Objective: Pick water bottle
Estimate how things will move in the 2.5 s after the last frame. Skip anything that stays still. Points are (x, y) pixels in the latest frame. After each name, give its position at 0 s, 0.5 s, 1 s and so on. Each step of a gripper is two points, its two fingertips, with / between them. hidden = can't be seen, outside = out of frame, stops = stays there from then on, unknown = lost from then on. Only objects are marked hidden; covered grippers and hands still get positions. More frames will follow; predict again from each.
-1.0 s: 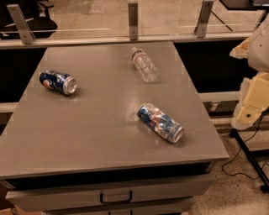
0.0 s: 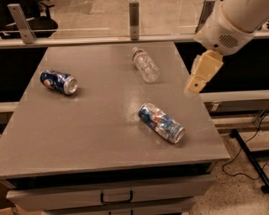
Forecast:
clear plastic water bottle: (145, 66) (145, 66) (145, 66) (143, 64) (137, 58) (131, 52)
robot gripper: (190, 94)/(188, 87) (153, 77)/(154, 73) (134, 75)/(136, 71) (125, 73)/(128, 70) (127, 68)/(129, 64) (128, 62)/(130, 59)

